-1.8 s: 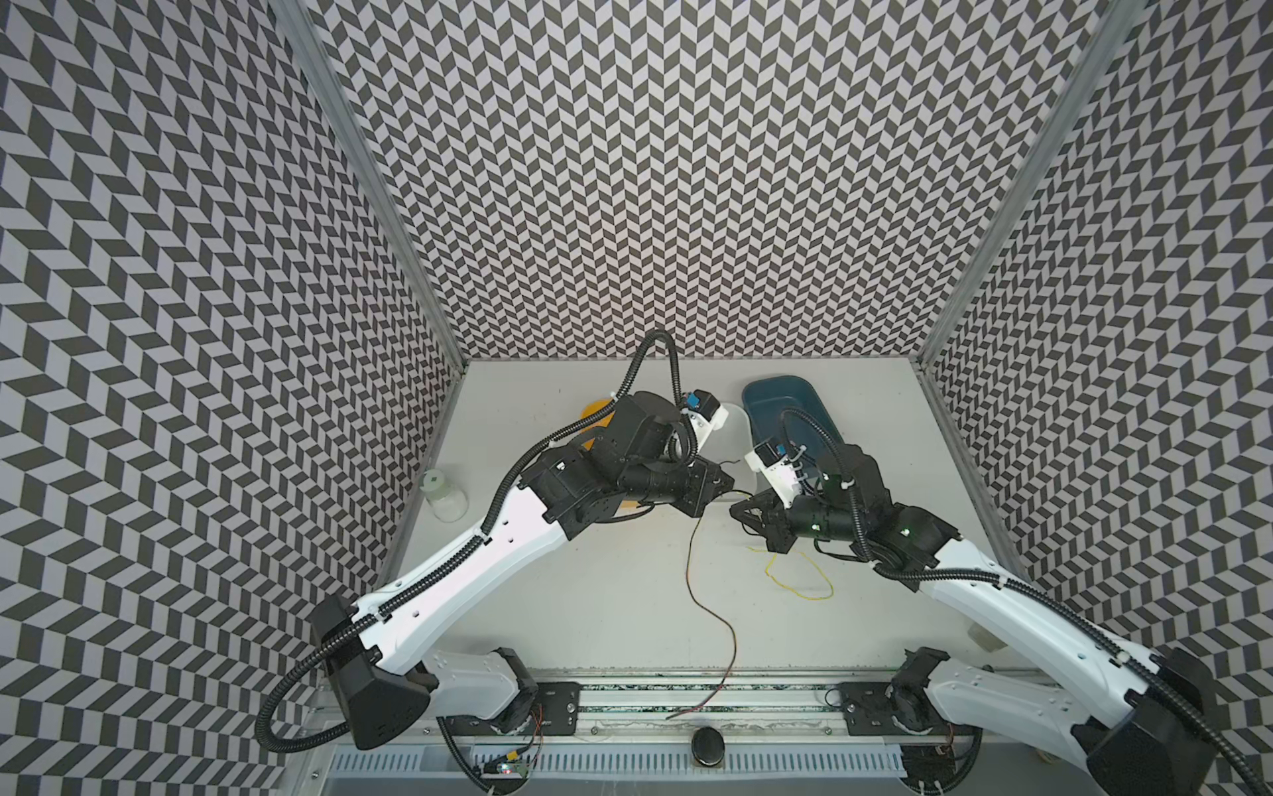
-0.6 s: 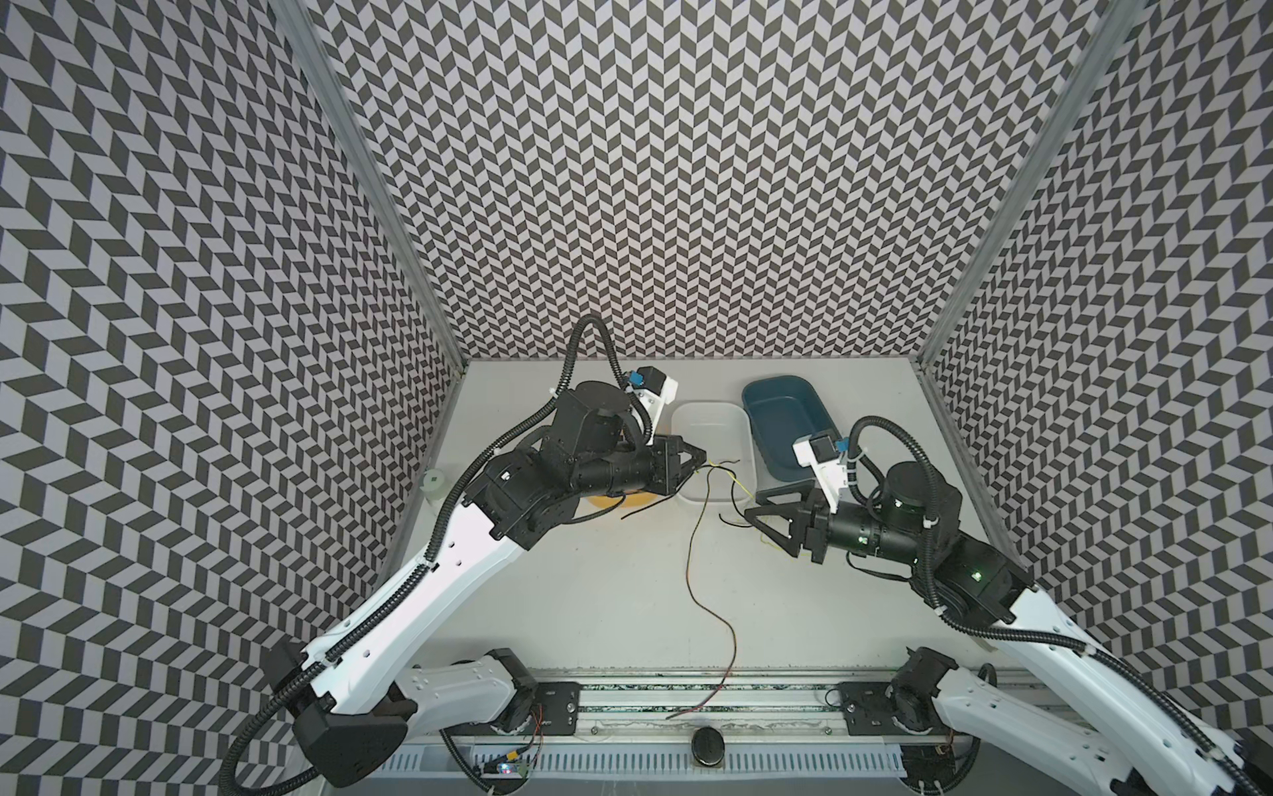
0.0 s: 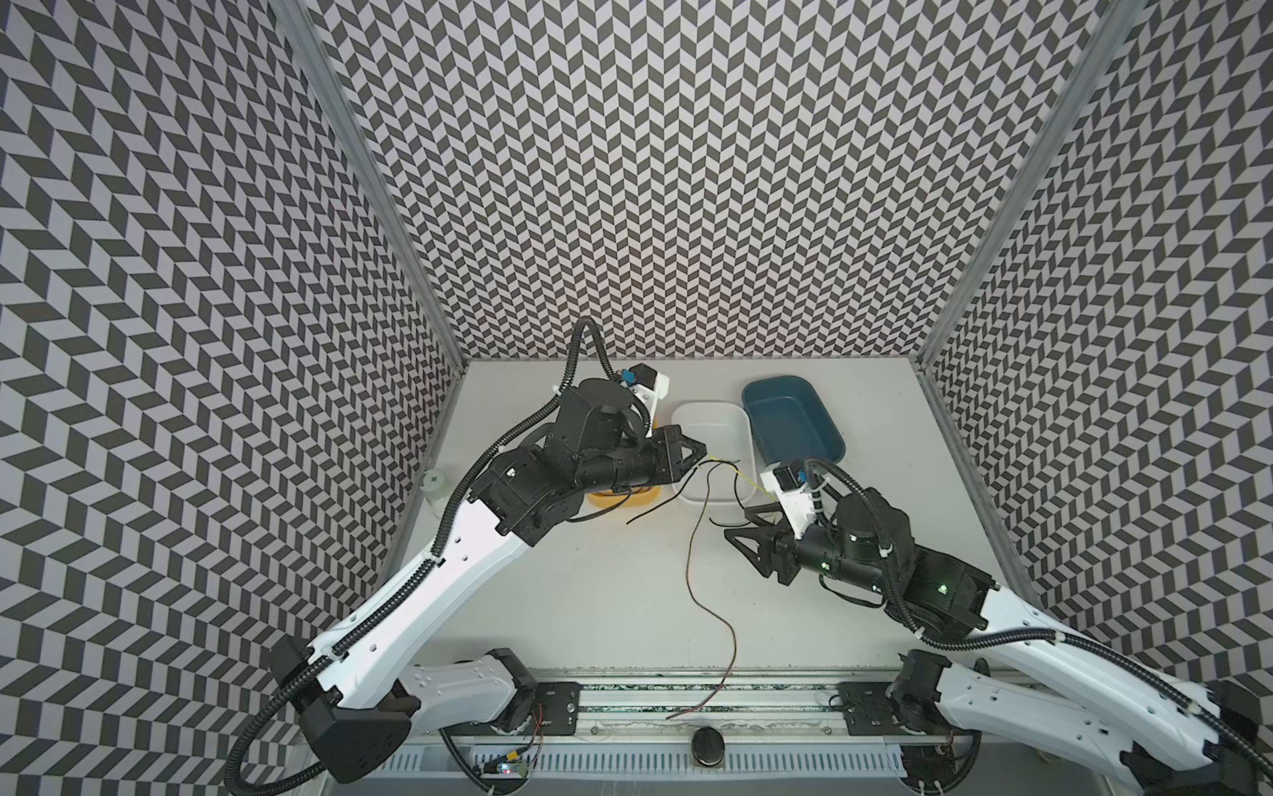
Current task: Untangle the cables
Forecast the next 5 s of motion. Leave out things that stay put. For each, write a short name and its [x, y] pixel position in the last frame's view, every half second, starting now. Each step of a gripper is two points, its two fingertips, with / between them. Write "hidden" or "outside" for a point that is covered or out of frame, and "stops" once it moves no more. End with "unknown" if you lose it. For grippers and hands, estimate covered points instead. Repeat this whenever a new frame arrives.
yellow cable: [762, 496] [765, 480] [768, 461] [766, 448] [755, 438] [727, 434] [665, 445] [621, 458] [613, 453] stops
black cable: [708, 490] [710, 487] [714, 482] [721, 473] [754, 476] [823, 499] [857, 490] [842, 506] [826, 518] [822, 531] [821, 533]
robot's left gripper: [704, 451]/[705, 451] [706, 450]/[707, 450] [706, 452]/[707, 451] [704, 454]/[705, 453] [671, 412]/[672, 412] [616, 390]/[617, 390] [583, 432]/[585, 432] [569, 456]/[571, 455] [559, 445]/[561, 445] [565, 440]/[566, 440] [554, 451]/[556, 450]
robot's right gripper: [724, 530]/[742, 512] [726, 498]/[748, 484] [731, 475]/[751, 462] [740, 461]/[741, 460] [756, 481]/[756, 481] [807, 483]/[807, 483] [859, 474]/[859, 474] [851, 522]/[851, 522] [838, 526]/[852, 535] [800, 507]/[820, 514] [696, 532]/[714, 528]

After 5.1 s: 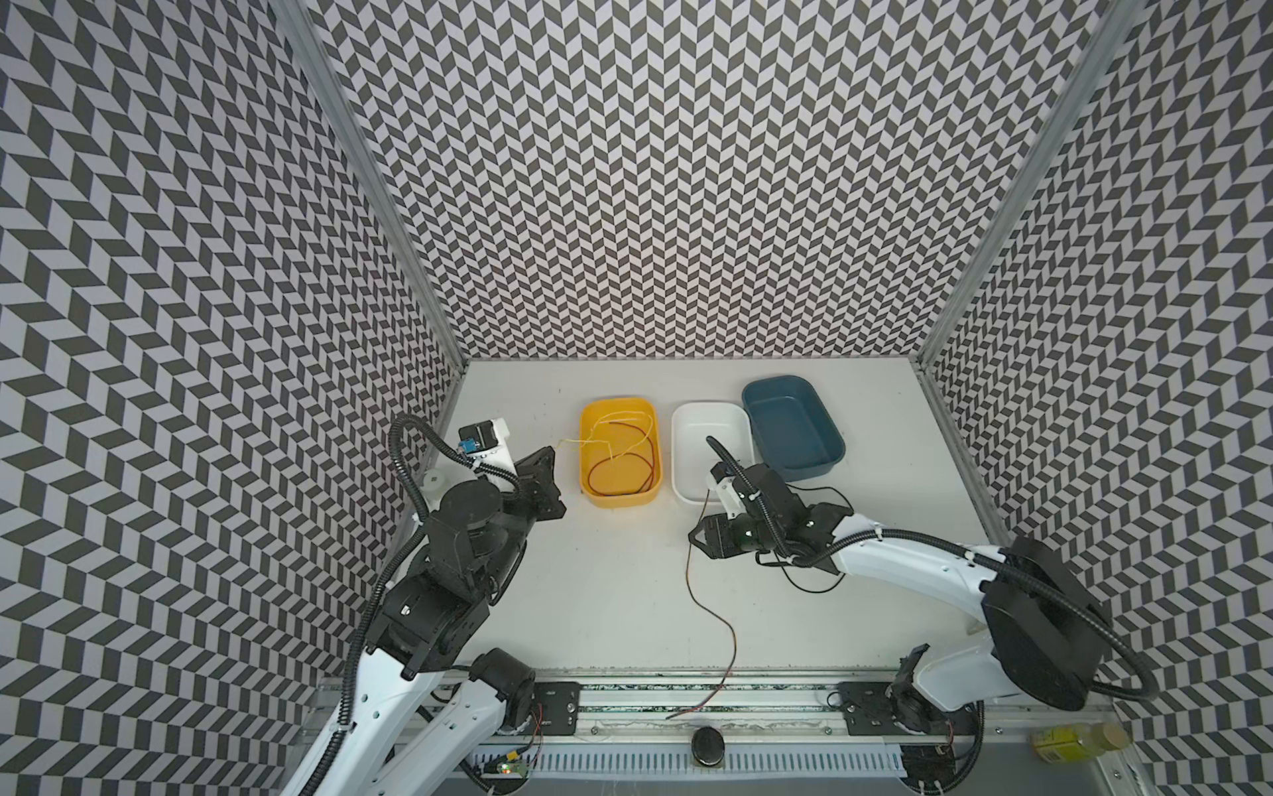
red cable: [704, 593] [704, 593] [702, 567] [692, 428] [650, 372] [616, 361] [613, 395] [620, 426] [619, 448] [620, 456] [621, 461]
yellow cable: [605, 448] [603, 442] [589, 438] [549, 454] [535, 452] [521, 448] stops
robot's left gripper: [551, 450]/[552, 450] [545, 450]/[546, 450] [537, 451]/[539, 450] [511, 470]/[512, 469] [503, 474]/[505, 473] [479, 481]/[481, 480] stops
robot's right gripper: [687, 532]/[705, 529] [677, 519]/[691, 518] [689, 491]/[689, 491] [692, 396]/[692, 396] [649, 315]/[649, 315] [599, 320]/[599, 320] [597, 351]/[597, 351] [608, 409]/[608, 409] [614, 439]/[614, 439] [611, 456]/[611, 456] [613, 464]/[613, 464]

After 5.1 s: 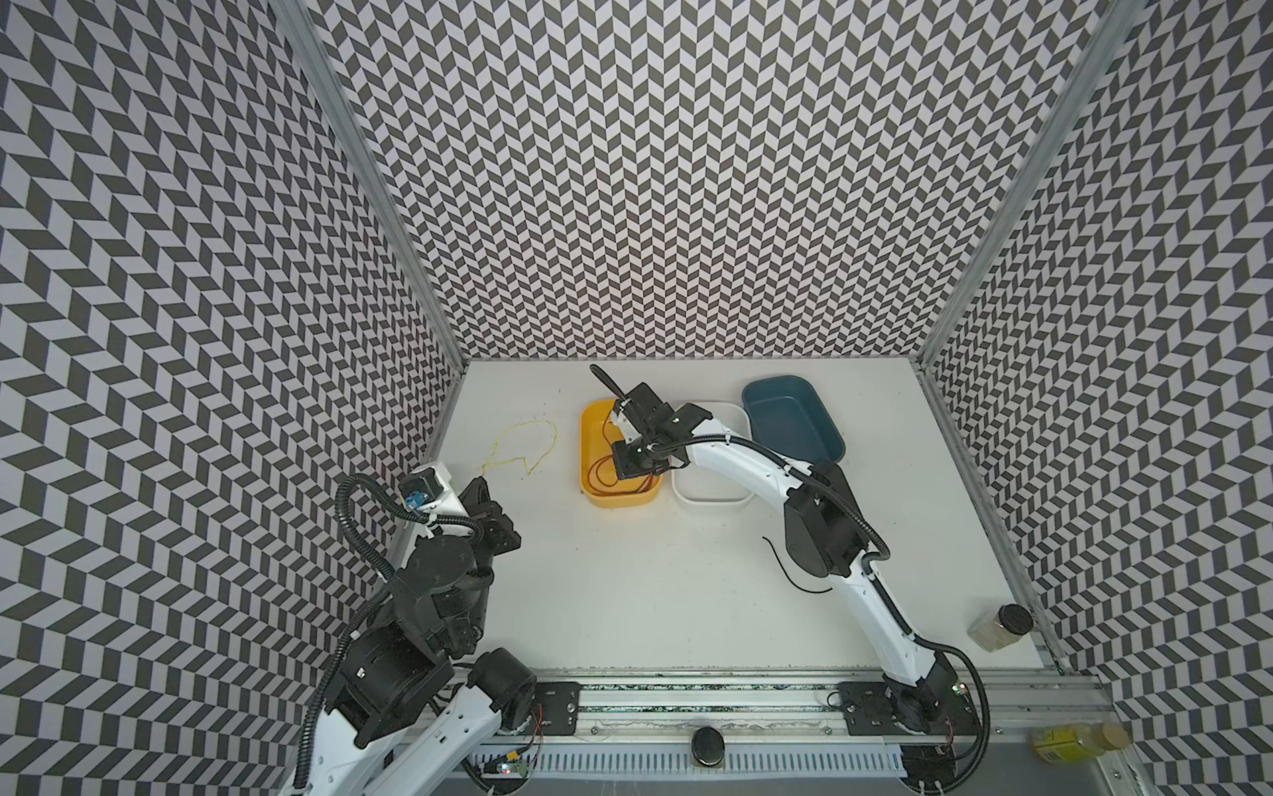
yellow cable: [521, 448] [521, 448] [521, 448] [521, 448] [521, 448] [526, 448] [582, 456] [664, 471] [710, 497] [719, 505] [723, 488]
robot's left gripper: [482, 480]/[484, 480] [482, 480]/[484, 480] [482, 480]/[484, 480] [482, 480]/[484, 480] [483, 480]/[484, 480] [485, 480]/[487, 479] [533, 477]/[535, 476] [608, 451]/[609, 451] [649, 471]/[650, 471] stops
robot's right gripper: [614, 464]/[614, 464] [621, 487]/[621, 487] [609, 468]/[609, 468] [618, 483]/[618, 483] [611, 477]/[621, 473] [608, 447]/[626, 440] [629, 458]/[646, 445] [698, 494]/[714, 464] [704, 515]/[718, 481] [693, 519]/[703, 495] [711, 494]/[711, 493]

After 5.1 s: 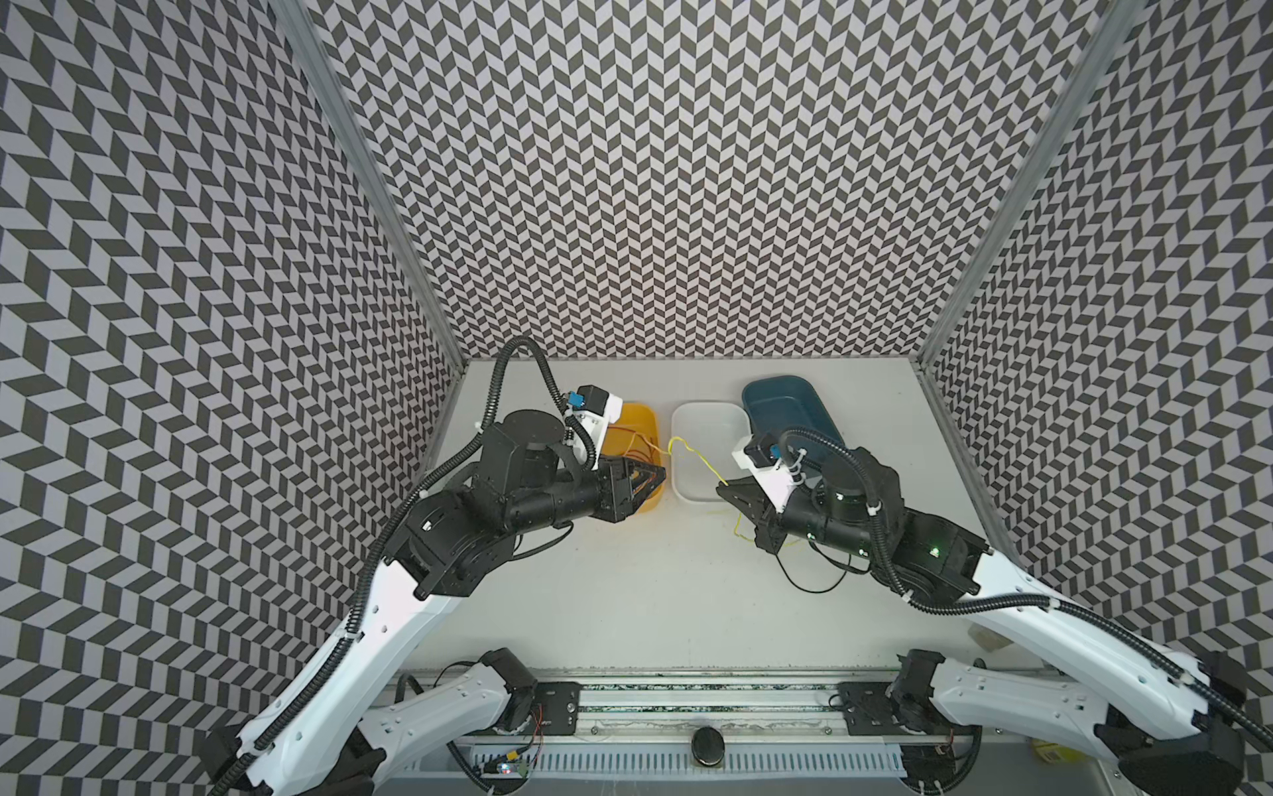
yellow cable: [724, 484] [803, 442] [853, 419] [828, 430] [810, 429] [802, 434] [795, 443] [794, 436] [795, 434] stops
robot's left gripper: [651, 472]/[665, 474] [605, 436]/[646, 441] [577, 440]/[624, 444] [586, 450]/[630, 454] [592, 456]/[635, 460] [597, 458]/[638, 461] stops
robot's right gripper: [717, 485]/[717, 485] [791, 428]/[791, 428] [858, 395]/[858, 395] [815, 402]/[815, 402] [800, 399]/[800, 399] [786, 397]/[786, 397] [782, 425]/[782, 425] [779, 415]/[779, 415] [778, 428]/[778, 428] [774, 417]/[783, 417] [773, 396]/[789, 396]

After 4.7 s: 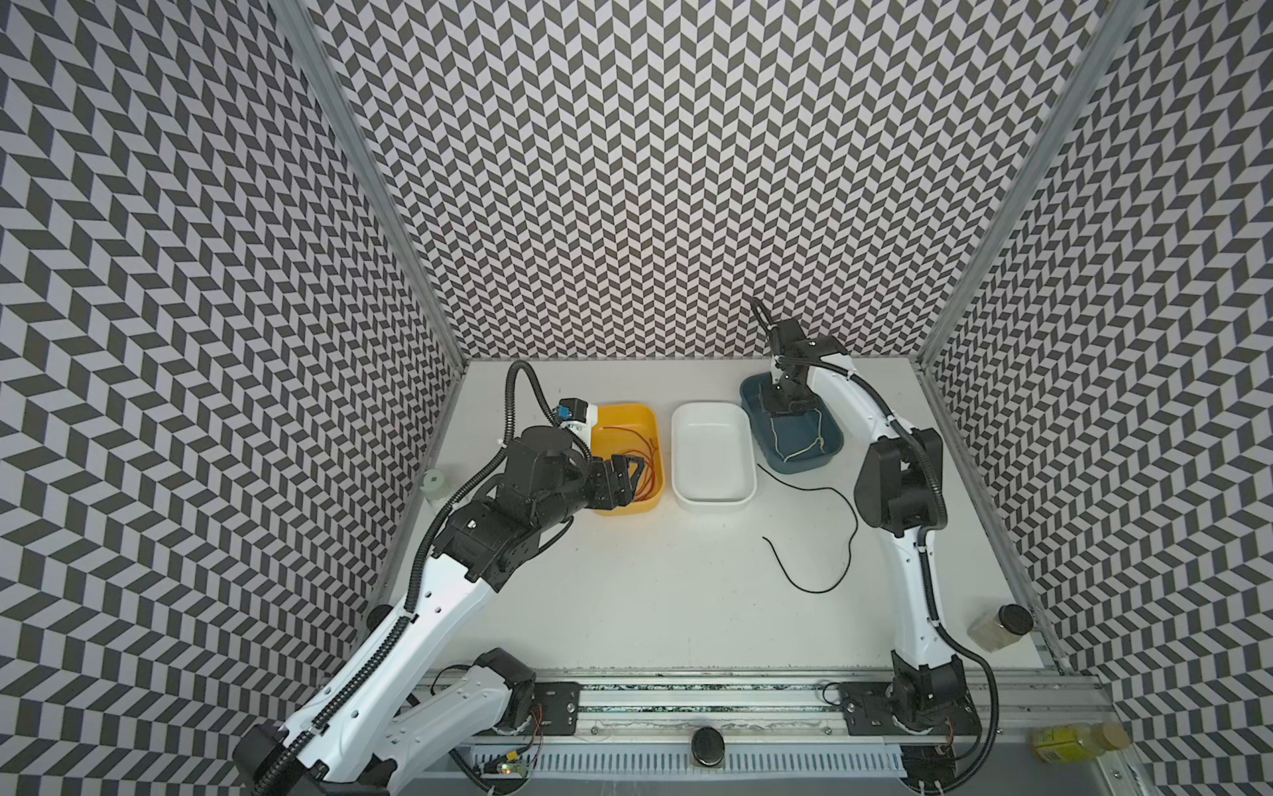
robot's left gripper: [603, 461]/[642, 462] [602, 461]/[642, 461] [598, 459]/[640, 460] [578, 459]/[630, 457] [570, 458]/[624, 457] stops
robot's right gripper: [773, 410]/[784, 410] [778, 367]/[804, 368] [804, 376]/[855, 383] [840, 469]/[894, 482] [834, 526]/[884, 544] [823, 543]/[857, 557] [826, 541]/[851, 552] [837, 538]/[838, 538] [831, 528]/[849, 536] [827, 545]/[833, 548] [840, 537]/[840, 537]

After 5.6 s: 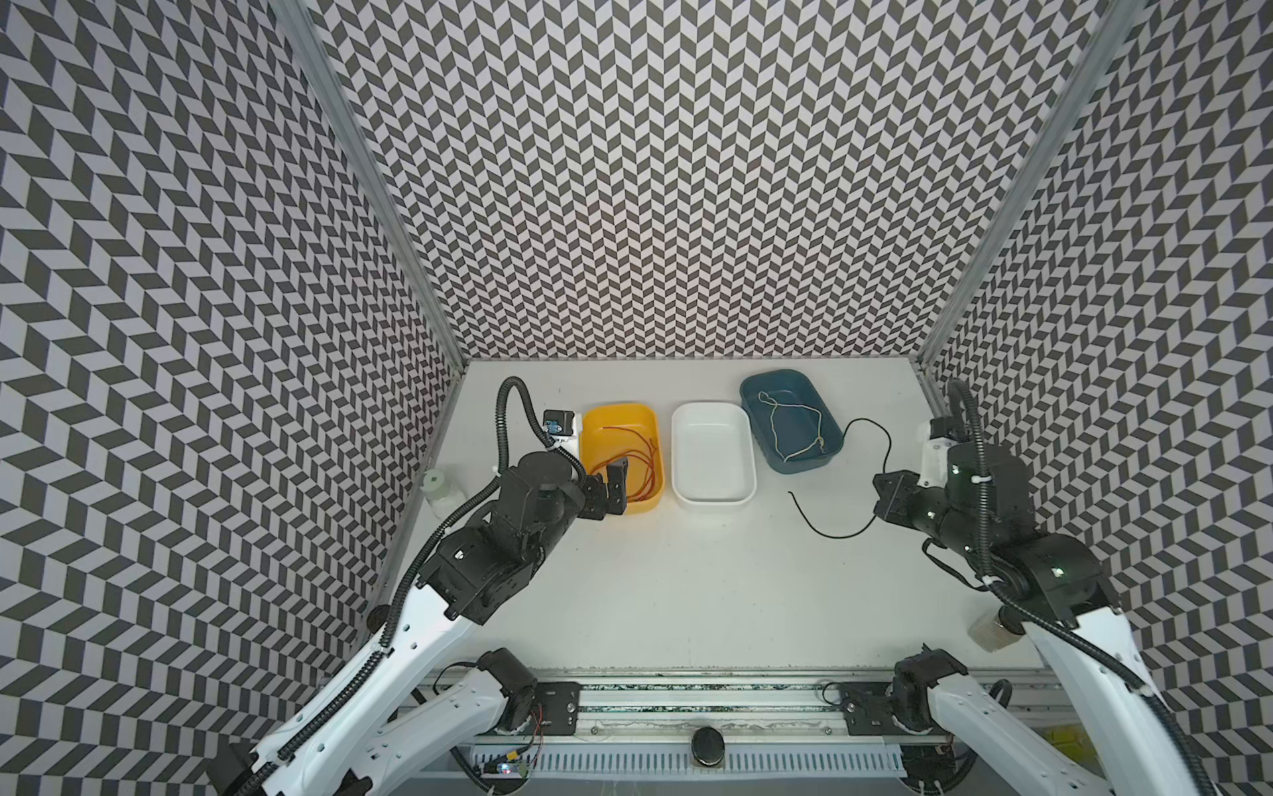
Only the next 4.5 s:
black cable: [851, 478] [797, 439] [752, 428] [733, 433] [721, 442] [710, 453] [705, 461] stops
robot's left gripper: [566, 455]/[625, 461] [564, 455]/[623, 460] [563, 455]/[622, 460] [564, 455]/[623, 460] [566, 458]/[625, 461] [553, 478]/[611, 481] stops
robot's right gripper: [877, 477]/[877, 477] [825, 439]/[825, 439] [774, 421]/[774, 421] [752, 423]/[752, 423] [734, 422]/[734, 422] [724, 439]/[724, 439] [720, 459]/[720, 459] [721, 468]/[721, 468] [714, 463]/[725, 460] [711, 455]/[730, 450]

